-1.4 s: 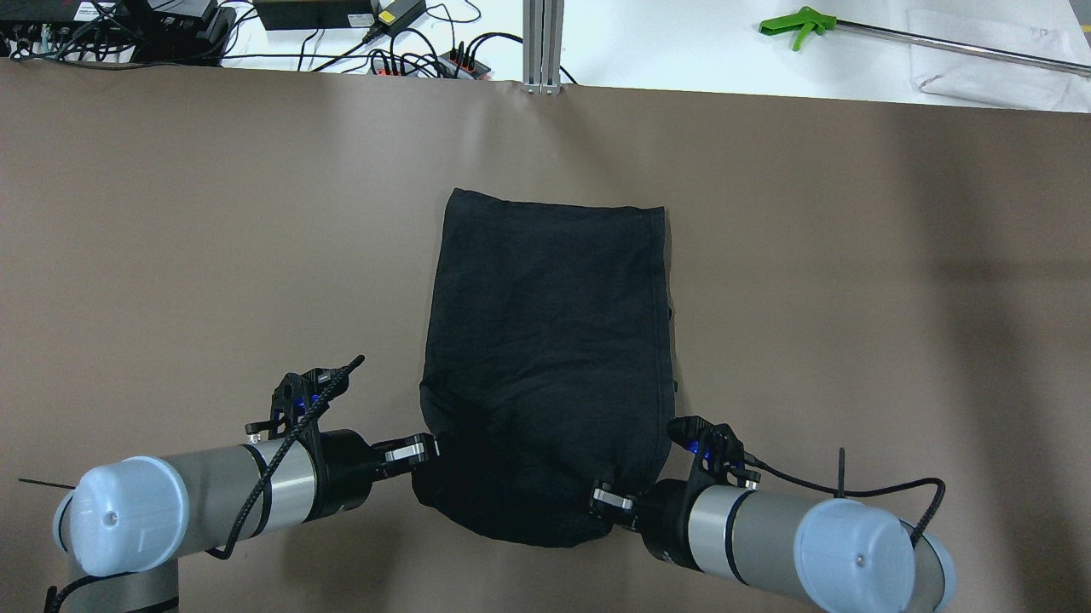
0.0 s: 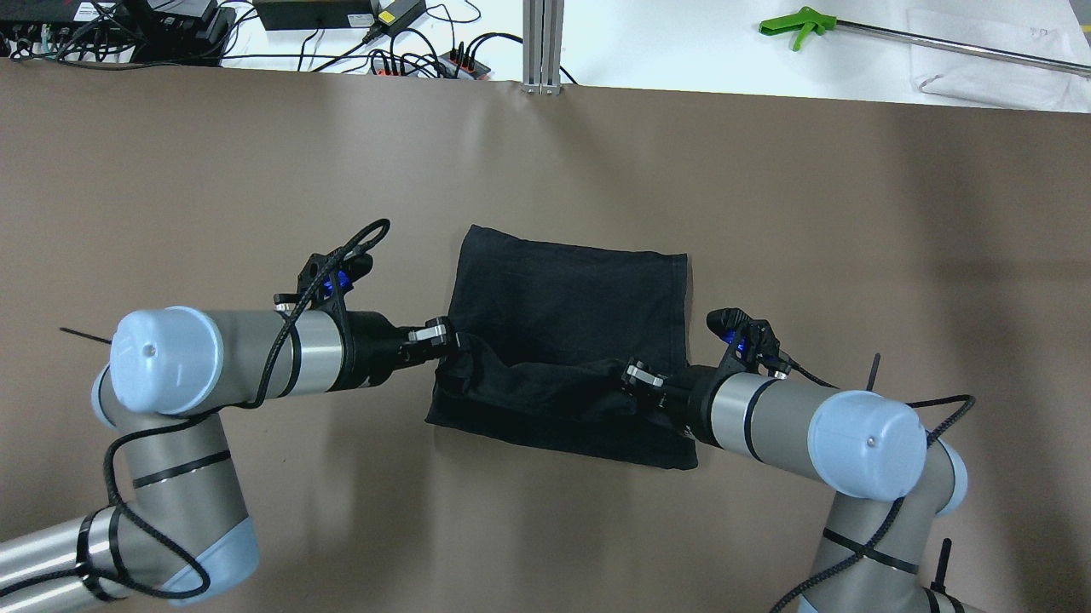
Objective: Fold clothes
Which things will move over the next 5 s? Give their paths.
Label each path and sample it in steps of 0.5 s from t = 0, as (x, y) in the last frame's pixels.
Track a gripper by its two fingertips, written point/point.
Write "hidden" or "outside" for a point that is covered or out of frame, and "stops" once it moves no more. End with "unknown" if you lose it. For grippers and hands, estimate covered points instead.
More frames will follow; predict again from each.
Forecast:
black garment: (564, 349) (564, 340) (563, 330) stops
robot's left gripper: (468, 345)/(468, 345) (466, 278)/(467, 277) (458, 258)/(459, 257) (463, 252)/(472, 248) (420, 230)/(464, 208) (328, 187)/(375, 165) (234, 158)/(280, 137) (220, 159)/(266, 138) (213, 162)/(259, 141) (176, 143)/(222, 121) (81, 128)/(140, 116)
robot's right gripper: (616, 380)/(619, 382) (617, 333)/(620, 335) (609, 317)/(612, 319) (606, 302)/(626, 316) (583, 279)/(630, 310) (562, 315)/(615, 339) (544, 332)/(598, 348) (580, 269)/(634, 275) (636, 214)/(690, 213) (730, 190)/(786, 182) (922, 204)/(984, 181)

